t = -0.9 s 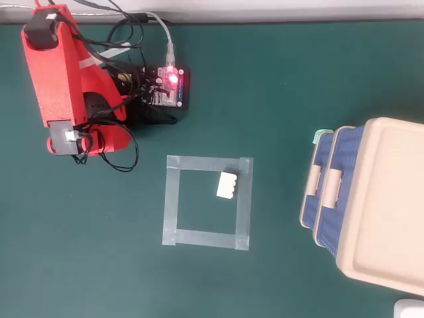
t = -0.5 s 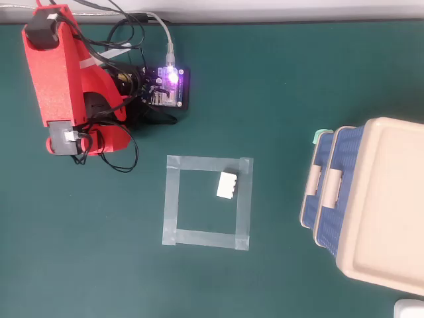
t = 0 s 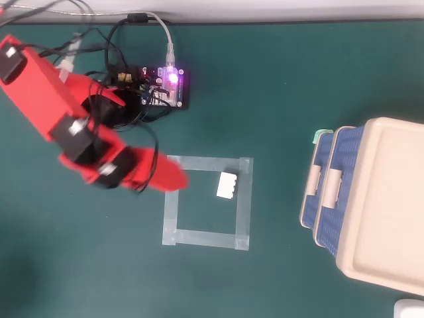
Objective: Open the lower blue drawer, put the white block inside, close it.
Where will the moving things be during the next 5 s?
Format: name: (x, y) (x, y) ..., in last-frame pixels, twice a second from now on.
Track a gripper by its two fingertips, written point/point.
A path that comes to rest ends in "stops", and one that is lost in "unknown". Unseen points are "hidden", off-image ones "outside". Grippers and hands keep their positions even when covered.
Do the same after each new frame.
blue drawer with beige handle: (352, 189) (352, 189) (352, 189) (352, 189) (352, 189) (327, 184) (309, 181) (300, 179) stops
gripper: (156, 186)/(175, 186) (264, 172)/(275, 169) (311, 172)/(317, 167) (320, 177)/(325, 174) (316, 187)/(320, 186) (303, 181)/(305, 181) (269, 181)/(271, 181) (258, 185)/(259, 185) (206, 169)/(216, 171) (207, 186)/(226, 190) (215, 189)/(233, 193)

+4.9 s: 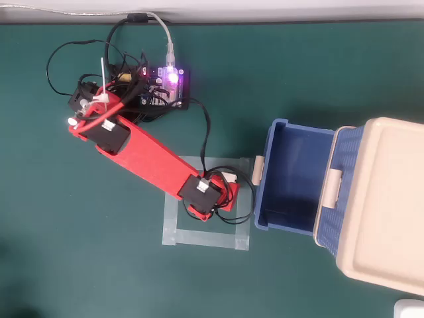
white block: (227, 185) (227, 185) (215, 185) (260, 186) (287, 184) (287, 180) (295, 180) (307, 182) hidden hidden hidden
blue drawer with beige handle: (298, 179) (298, 179) (298, 179) (298, 179) (298, 179) (298, 179) (307, 180) (325, 183) (336, 186) (347, 188) (352, 189)
gripper: (211, 187)/(230, 192) (218, 185)/(236, 189) (211, 183)/(220, 185) (281, 179)/(293, 180) (284, 175)/(301, 176) (206, 154)/(228, 155) (222, 164)/(242, 164) (276, 175)/(296, 175) (296, 179)/(317, 179) (154, 226)/(176, 230) (95, 153)/(113, 150)

